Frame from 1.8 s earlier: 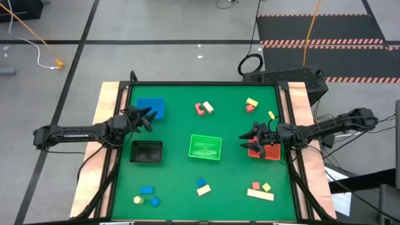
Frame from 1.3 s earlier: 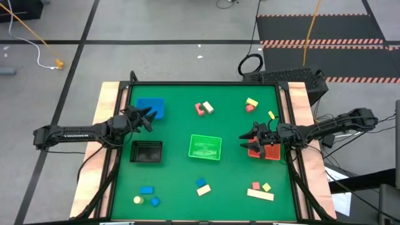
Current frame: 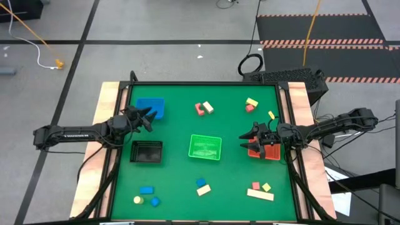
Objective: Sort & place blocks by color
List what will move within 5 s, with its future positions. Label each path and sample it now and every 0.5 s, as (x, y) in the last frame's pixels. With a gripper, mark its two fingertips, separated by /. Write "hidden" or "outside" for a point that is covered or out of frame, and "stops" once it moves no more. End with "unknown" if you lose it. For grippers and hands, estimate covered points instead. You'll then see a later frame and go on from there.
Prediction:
robot's left gripper: (152, 108)/(157, 112) (152, 108)/(157, 112) (152, 108)/(157, 112) (152, 108)/(157, 112) (152, 108)/(157, 112) (151, 101)/(155, 105) (157, 109)/(157, 116) (167, 110)/(169, 117) (184, 114)/(187, 122) (199, 118)/(202, 126) (195, 109)/(202, 120)

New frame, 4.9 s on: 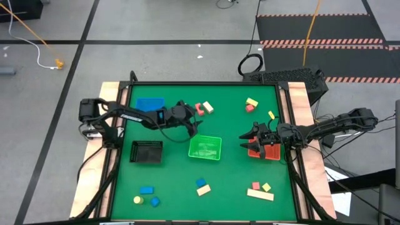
robot's left gripper: (197, 110)/(202, 121) (195, 104)/(204, 115) (198, 101)/(205, 112) (194, 103)/(202, 114) (194, 106)/(200, 113) (195, 107)/(202, 114) (181, 98)/(189, 106) (150, 102)/(159, 109) (142, 104)/(152, 109) (143, 103)/(153, 107) (148, 101)/(156, 104)
robot's right gripper: (241, 145)/(240, 139) (241, 145)/(240, 139) (241, 145)/(240, 139) (241, 145)/(240, 139) (241, 145)/(240, 139) (241, 145)/(240, 139) (241, 145)/(240, 139) (241, 145)/(240, 139) (241, 142)/(240, 135) (243, 140)/(241, 133) (237, 123)/(239, 117)

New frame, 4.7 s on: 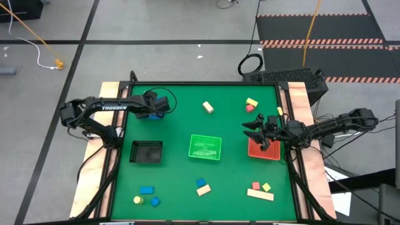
plain wooden block: (208, 108) (208, 108) (208, 108) (208, 108) (208, 108) (207, 109) (214, 113) (231, 123) (250, 134) hidden hidden
robot's left gripper: (143, 103)/(152, 107) (151, 99)/(159, 103) (159, 98)/(167, 103) (162, 100)/(169, 106) (162, 100)/(170, 106) (162, 100)/(169, 106) (162, 100)/(170, 106) (164, 100)/(172, 105) (169, 98)/(177, 103) stops
robot's right gripper: (243, 131)/(242, 125) (234, 117)/(238, 111) (218, 112)/(225, 107) (207, 112)/(215, 107) (204, 110)/(212, 105) (203, 111)/(207, 109) (204, 112)/(207, 110) (231, 128)/(233, 125) (257, 147)/(260, 144) (257, 155)/(265, 150) (241, 150)/(248, 144)

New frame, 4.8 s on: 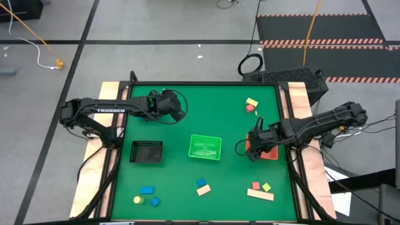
red cube: (249, 108) (249, 108) (249, 108) (249, 108) (249, 108) (247, 107) (236, 105) (225, 110) (217, 110) (212, 110) (211, 114)
robot's left gripper: (169, 98)/(177, 104) (169, 98)/(177, 103) (172, 96)/(180, 102) (176, 94)/(183, 100) (176, 94)/(183, 100) (176, 94)/(183, 100) (178, 96)/(185, 102) (196, 105)/(200, 113) (210, 115)/(212, 125) (208, 109)/(211, 118) (208, 108)/(211, 117)
robot's right gripper: (250, 155)/(257, 149) (241, 123)/(250, 119) (243, 114)/(251, 113) (247, 108)/(256, 107) (245, 106)/(253, 105) (241, 108)/(248, 107) (233, 106)/(236, 105) (221, 110)/(222, 109) (216, 112)/(217, 111) (207, 114)/(208, 112) (207, 114)/(208, 113)

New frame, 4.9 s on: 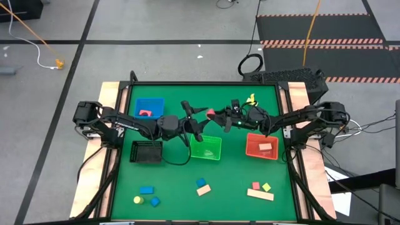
red cube: (211, 114) (210, 114) (210, 115) (203, 109) hidden hidden hidden hidden hidden hidden (152, 106)
yellow arch block: (252, 102) (252, 102) (252, 102) hidden hidden hidden (252, 102) (251, 102) (249, 103) (238, 103) (220, 111)
robot's left gripper: (208, 108)/(211, 118) (208, 108)/(212, 118) (210, 112)/(211, 117) (202, 105)/(204, 110) (180, 97)/(183, 101) (160, 100)/(164, 103) (154, 107)/(159, 110) (153, 107)/(159, 112) (156, 109)/(162, 115) (171, 113)/(176, 119) (192, 113)/(194, 122)
robot's right gripper: (207, 114)/(208, 113) (207, 116)/(207, 114) (206, 117)/(207, 114) (215, 114)/(218, 109) (233, 102)/(241, 98) (245, 94)/(254, 91) (244, 97)/(253, 93) (244, 100)/(252, 95) (244, 106)/(250, 102) (236, 105)/(238, 103) (215, 113)/(215, 112)

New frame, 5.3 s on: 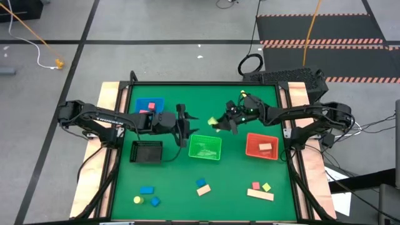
yellow arch block: (214, 124) (216, 141) (209, 145) (207, 151) (206, 152) (207, 154) (207, 153) (206, 149) (166, 134) (156, 141) (146, 148)
robot's left gripper: (199, 120)/(199, 129) (204, 137)/(202, 147) (204, 142)/(201, 153) (206, 144)/(202, 154) (206, 144)/(202, 154) (205, 148)/(203, 154) (205, 147)/(203, 154) (203, 143)/(202, 150) (163, 130)/(164, 135) (142, 145)/(145, 149) (139, 146)/(144, 154)
robot's right gripper: (212, 126)/(212, 124) (215, 145)/(213, 143) (206, 150)/(205, 148) (205, 154)/(203, 152) (205, 156)/(203, 154) (206, 157)/(203, 153) (213, 155)/(208, 152) (215, 139)/(212, 136) (218, 141)/(216, 138) (208, 135)/(209, 130) (205, 133)/(205, 130)

